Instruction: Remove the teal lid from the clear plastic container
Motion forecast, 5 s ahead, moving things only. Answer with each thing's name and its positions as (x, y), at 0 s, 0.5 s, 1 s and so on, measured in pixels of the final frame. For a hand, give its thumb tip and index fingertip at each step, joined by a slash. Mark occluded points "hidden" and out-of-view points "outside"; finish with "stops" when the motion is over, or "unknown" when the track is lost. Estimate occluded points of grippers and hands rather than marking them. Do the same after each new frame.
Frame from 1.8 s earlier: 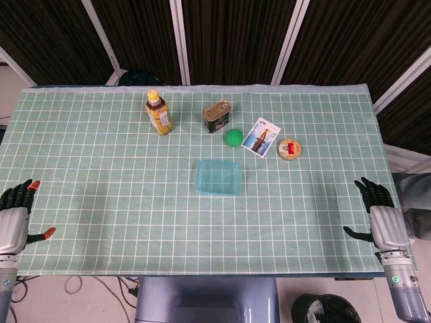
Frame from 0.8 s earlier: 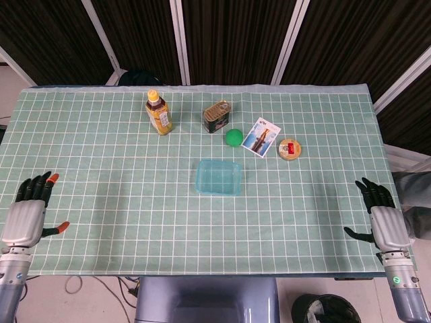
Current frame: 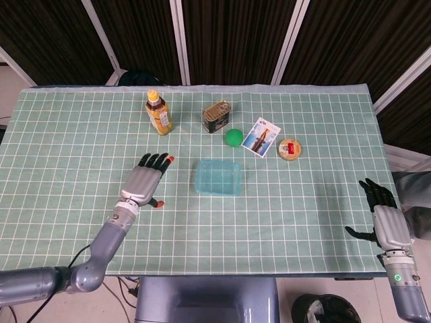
teal plastic lid: (219, 178) (219, 178) (219, 178) (219, 178) (210, 182) (208, 193) (221, 203) (233, 207) (240, 209) (243, 212) (245, 212)
clear plastic container: (219, 179) (219, 179) (219, 179) (219, 180) (211, 183) (208, 194) (221, 204) (233, 208) (239, 210) (242, 212) (244, 213)
left robot hand: (164, 203)/(173, 157) (199, 200)/(208, 157) (211, 199)/(220, 156) (216, 199)/(224, 157) (206, 201)/(217, 158) (199, 211)/(217, 169) (209, 220)/(232, 180) (220, 223)/(244, 184) (227, 225)/(251, 186) (229, 228)/(253, 189) (231, 228)/(254, 189)
right robot hand: (345, 227)/(359, 181) (345, 228)/(360, 182) (345, 228)/(361, 182) (346, 228)/(362, 183) (346, 229)/(361, 183) (333, 227)/(344, 180) (302, 222)/(311, 174) (276, 220)/(286, 173) (261, 222)/(275, 176) (257, 229)/(270, 183) (254, 234)/(267, 188)

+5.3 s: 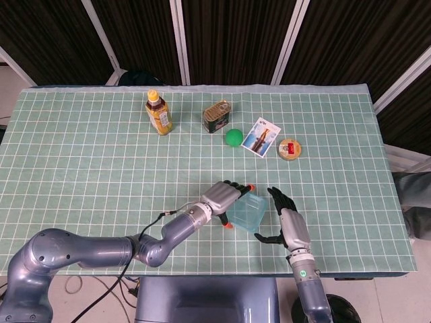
teal plastic lid: (245, 211) (244, 211) (244, 212) (243, 212) (243, 212) (246, 213) (248, 213) (247, 211) (246, 209) (248, 206) (249, 202)
right robot hand: (255, 234)/(267, 188) (254, 234)/(267, 189) (253, 234)/(267, 188) (251, 232)/(269, 187) (249, 231)/(268, 186) (252, 225)/(272, 182) (255, 223)/(275, 180) (253, 223)/(264, 193) (256, 219)/(260, 199) (262, 213)/(260, 205) (265, 210)/(262, 205)

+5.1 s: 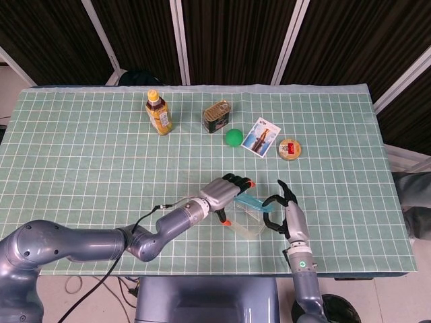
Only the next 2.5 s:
teal plastic lid: (250, 201) (253, 200) (258, 198) (274, 188) (277, 184) (277, 184)
clear plastic container: (244, 218) (237, 227) (224, 239) (221, 241) stops
left robot hand: (230, 224)/(255, 184) (228, 215)/(252, 173) (216, 206)/(238, 162) (196, 199)/(216, 152) (157, 201)/(171, 150) (90, 214)/(90, 162)
right robot hand: (266, 209)/(263, 205) (269, 201)/(269, 196) (272, 194)/(270, 190) (287, 182)/(286, 179) (299, 182)/(311, 155) (316, 207)/(328, 168)

